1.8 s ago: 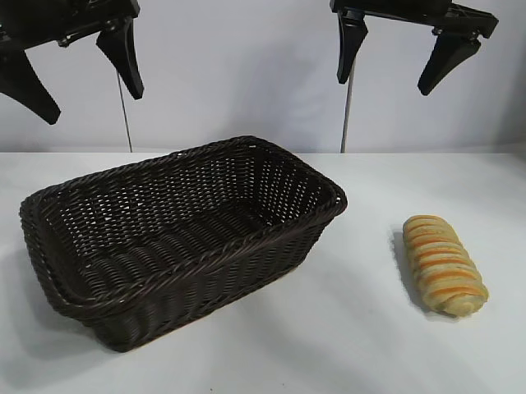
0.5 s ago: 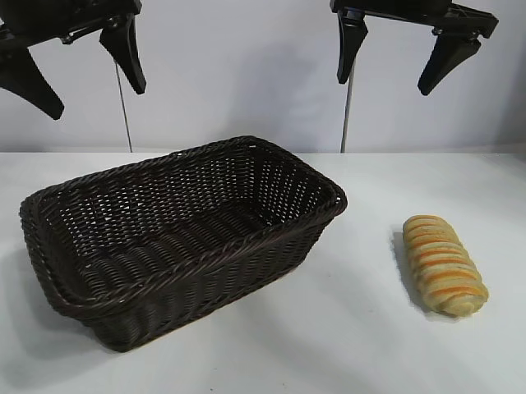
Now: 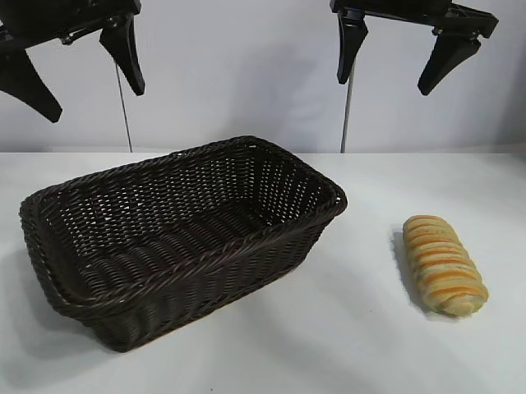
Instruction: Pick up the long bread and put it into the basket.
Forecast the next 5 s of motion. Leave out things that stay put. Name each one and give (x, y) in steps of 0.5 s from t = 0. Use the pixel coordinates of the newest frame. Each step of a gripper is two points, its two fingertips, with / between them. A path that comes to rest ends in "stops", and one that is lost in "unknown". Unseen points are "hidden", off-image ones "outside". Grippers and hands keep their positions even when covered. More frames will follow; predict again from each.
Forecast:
dark wicker basket: (182, 239) (182, 239) (182, 239) (182, 239) (187, 238) (198, 237) (213, 179) (227, 187) (237, 213) (239, 220) (240, 223)
left gripper: (56, 121)/(141, 94) (19, 209)/(90, 181) (3, 280)/(84, 241) (20, 307)/(99, 265) (44, 293)/(89, 270) (62, 271)/(86, 260) (85, 197)/(102, 191) (108, 198)/(124, 192) (119, 217)/(146, 210) (107, 215)/(169, 202) (75, 177)/(157, 157)

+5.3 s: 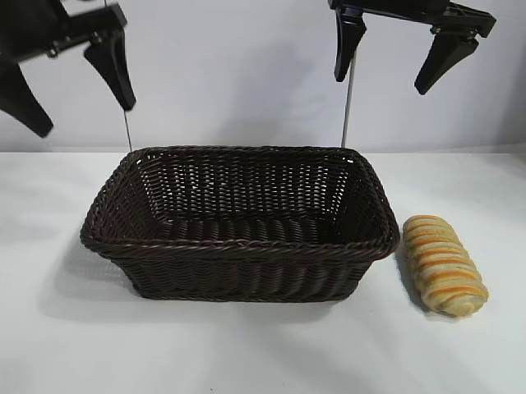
left gripper: (45, 135)/(130, 109) (29, 110)/(117, 82) (27, 113)/(117, 83) (28, 114)/(117, 82) (29, 134)/(120, 99) (30, 143)/(121, 108) stops
right gripper: (339, 81)/(421, 94) (339, 81)/(421, 94) (339, 81)/(421, 94) (339, 81)/(421, 94) (339, 81)/(421, 94) (344, 82)/(425, 92) (351, 83)/(432, 89) (358, 84)/(438, 86) (395, 121)/(479, 115) (438, 169)/(524, 154) (439, 228)/(524, 220)

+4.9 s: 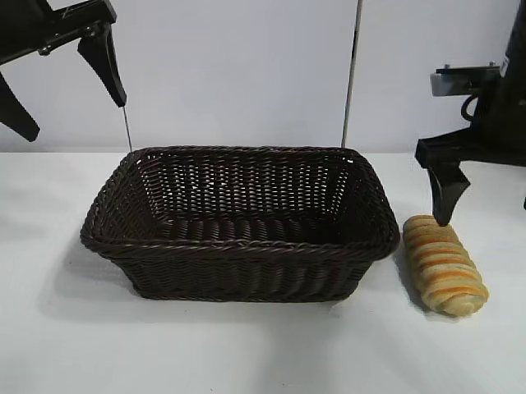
long striped bread: (444, 266) (444, 266) (444, 266) (453, 234) (463, 202) (454, 139) (374, 96) (279, 136) (261, 176) (258, 206) (258, 221)
right gripper: (442, 225)/(524, 212) (430, 238)/(518, 248) (427, 251)/(503, 263) (442, 223)/(497, 229) (458, 194)/(491, 194) (453, 134)/(475, 129) (379, 94)/(394, 85) (288, 137)/(300, 125) (269, 177)/(281, 164) (261, 202)/(282, 187) (265, 183)/(312, 168)

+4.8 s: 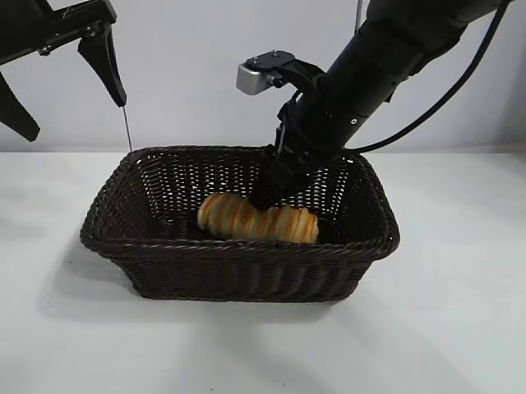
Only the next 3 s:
right gripper: (256, 208)/(289, 189) (279, 148)/(345, 138) (326, 144)/(401, 139) (373, 141)/(457, 140) (395, 138)/(486, 143) (390, 136)/(484, 148) (384, 134)/(482, 153)

